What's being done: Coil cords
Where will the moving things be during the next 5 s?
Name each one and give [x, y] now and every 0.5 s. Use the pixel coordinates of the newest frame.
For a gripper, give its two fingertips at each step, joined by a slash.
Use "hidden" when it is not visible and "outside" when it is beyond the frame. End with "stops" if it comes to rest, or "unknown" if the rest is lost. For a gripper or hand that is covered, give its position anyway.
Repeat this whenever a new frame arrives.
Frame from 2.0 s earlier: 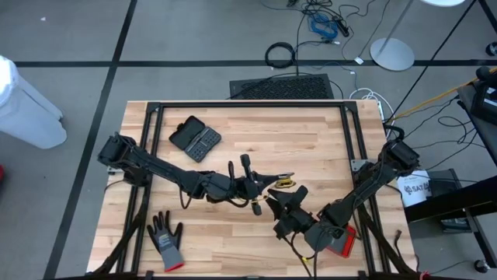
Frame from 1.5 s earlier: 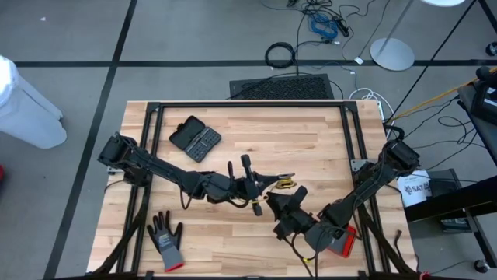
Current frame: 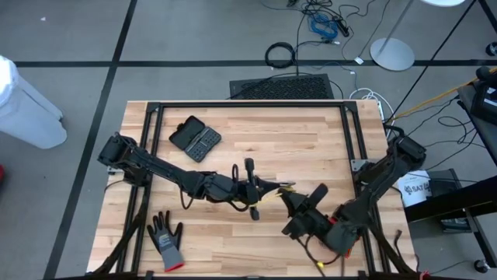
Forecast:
cord spool: [286, 189] [287, 192] [284, 190] [281, 193] [278, 196] [274, 197] [270, 197] [264, 196] [258, 195] [258, 196] [259, 203]
yellow cord: [277, 194] [284, 192] [284, 191] [284, 195] [284, 198] [284, 200] [285, 200] [277, 196] [266, 191] [264, 193] [263, 202]
robot's left gripper: [279, 185]/[279, 185] [279, 188]/[279, 188] [276, 186]/[276, 186] [271, 191]/[271, 191] [268, 193]/[268, 193] [267, 195]/[267, 195] [260, 195]/[260, 195] [257, 192]/[257, 192] [246, 188]/[246, 188] [250, 192]/[250, 192] [252, 201]/[252, 201]
robot's right gripper: [280, 189]/[280, 189] [296, 190]/[296, 190] [296, 193]/[296, 193] [297, 192]/[297, 192] [296, 192]/[297, 192] [295, 194]/[299, 188] [300, 207]/[305, 198] [306, 218]/[312, 207] [304, 219]/[309, 210] [288, 211]/[292, 202] [288, 221]/[291, 209]

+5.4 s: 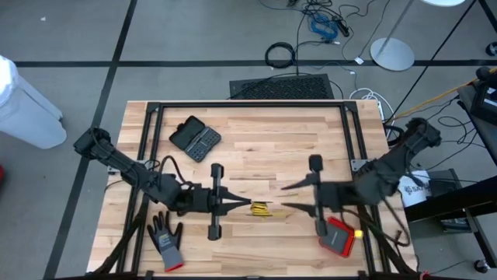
robot's left gripper: [251, 202]/[251, 202] [253, 200]/[253, 200] [253, 199]/[253, 199] [253, 200]/[253, 200] [253, 200]/[253, 202] [248, 196]/[249, 205] [240, 182]/[241, 192] [240, 185]/[241, 195] [245, 185]/[245, 197] [247, 189]/[246, 201] [251, 188]/[250, 199]
robot's right gripper: [283, 205]/[282, 192] [276, 208]/[274, 196] [269, 208]/[268, 198] [267, 203]/[267, 202] [267, 202]/[267, 202] [267, 203]/[267, 203] [267, 202]/[267, 202] stops

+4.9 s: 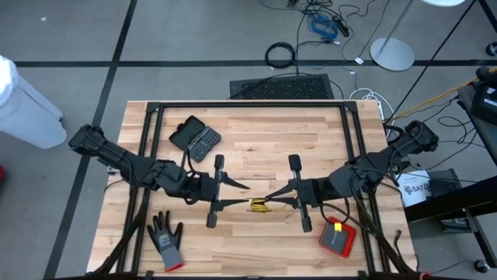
cord spool: [259, 205] [259, 205] [258, 204] [258, 202] [258, 200] [260, 190] [258, 180] [257, 177] [256, 177] [250, 179] [245, 189]
yellow cord: [261, 206] [261, 206] [261, 206] [261, 204] [261, 202] [262, 191] [261, 181] [261, 176] [262, 175] [257, 176] [253, 186]
robot's left gripper: [251, 188]/[250, 200] [251, 187]/[250, 199] [253, 189]/[252, 197] [253, 193]/[253, 193] [253, 192]/[253, 192] [252, 182]/[253, 182] [251, 173]/[251, 173] [248, 172]/[248, 173] [247, 171]/[247, 171] [242, 174]/[242, 175] [236, 183]/[236, 183]
robot's right gripper: [266, 199]/[266, 199] [266, 199]/[266, 199] [266, 199]/[266, 199] [266, 198]/[266, 198] [269, 205]/[267, 197] [279, 195]/[281, 181] [280, 195]/[282, 181] [276, 189]/[278, 176] [274, 187]/[276, 174] [283, 195]/[284, 181] [279, 186]/[283, 173]

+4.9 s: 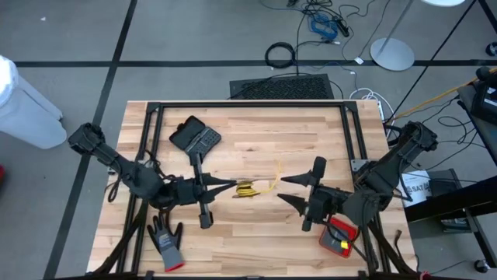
cord spool: [245, 188] [241, 191] [241, 191] [241, 191] [241, 191] [248, 191] [255, 186] [257, 182] [257, 180] [257, 180] [263, 177]
yellow cord: [253, 186] [250, 188] [250, 189] [250, 189] [250, 189] [253, 189] [258, 185] [260, 182] [250, 179] [247, 178] [255, 177]
robot's left gripper: [237, 182]/[237, 182] [233, 185]/[233, 185] [233, 185]/[233, 185] [233, 185]/[233, 185] [233, 185]/[233, 185] [238, 186]/[238, 186] [250, 180]/[250, 181] [249, 176]/[249, 176] [248, 176]/[248, 176] [248, 176]/[248, 176] [254, 171]/[254, 171]
robot's right gripper: [278, 194]/[280, 180] [275, 179]/[279, 168] [268, 168]/[273, 157] [268, 165]/[271, 160] [270, 165]/[270, 165] [258, 166]/[258, 166] [253, 167]/[253, 167] [266, 171]/[271, 165] [292, 182]/[300, 171] [287, 194]/[293, 183] [258, 206]/[263, 195]

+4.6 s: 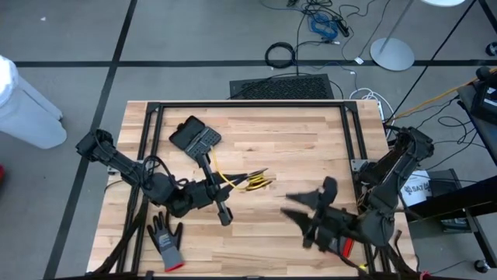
cord spool: [257, 180] [265, 177] [266, 216] [255, 233] [254, 234] [254, 234] [253, 235] [253, 235] [254, 233] [264, 210] [268, 193]
yellow cord: [247, 178] [257, 177] [260, 211] [251, 223] [251, 224] [250, 225] [250, 226] [250, 226] [251, 225] [260, 206] [267, 191]
robot's left gripper: [248, 175]/[248, 175] [256, 173]/[256, 173] [261, 207]/[261, 207] [253, 223]/[253, 223] [251, 225]/[251, 225] [251, 225]/[251, 225] [251, 225]/[251, 225] [251, 225]/[251, 225] [252, 223]/[252, 223] [262, 195]/[262, 195] [263, 184]/[263, 184]
robot's right gripper: [282, 206]/[286, 194] [257, 203]/[263, 192] [279, 233]/[280, 220] [267, 206]/[263, 193] [257, 202]/[253, 190] [256, 198]/[253, 189] [252, 196]/[250, 191] [252, 198]/[250, 191] [252, 194]/[252, 194] [263, 190]/[263, 190] [277, 183]/[277, 183]

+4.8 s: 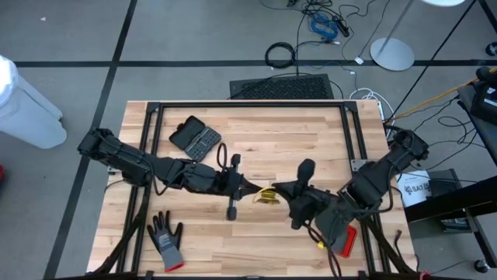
cord spool: [268, 196] [269, 188] [269, 180] [269, 181] [269, 178] [273, 175] [277, 171] [277, 168] [277, 172] [276, 176] [275, 178]
yellow cord: [266, 194] [269, 187] [270, 180] [271, 180] [270, 177] [274, 175] [276, 172] [275, 169] [276, 173] [274, 177] [273, 179]
robot's left gripper: [263, 190]/[263, 190] [263, 176]/[263, 176] [260, 175]/[260, 175] [261, 179]/[261, 179] [260, 174]/[260, 174] [261, 169]/[261, 169] [269, 167]/[269, 167] [267, 166]/[267, 166] [269, 167]/[269, 167] [269, 170]/[269, 170] [267, 172]/[267, 172]
robot's right gripper: [272, 186]/[272, 186] [284, 179]/[284, 179] [287, 175]/[287, 175] [287, 170]/[287, 170] [284, 176]/[284, 176] [280, 177]/[280, 177] [270, 180]/[270, 180] [268, 183]/[268, 183] [266, 185]/[266, 185] stops

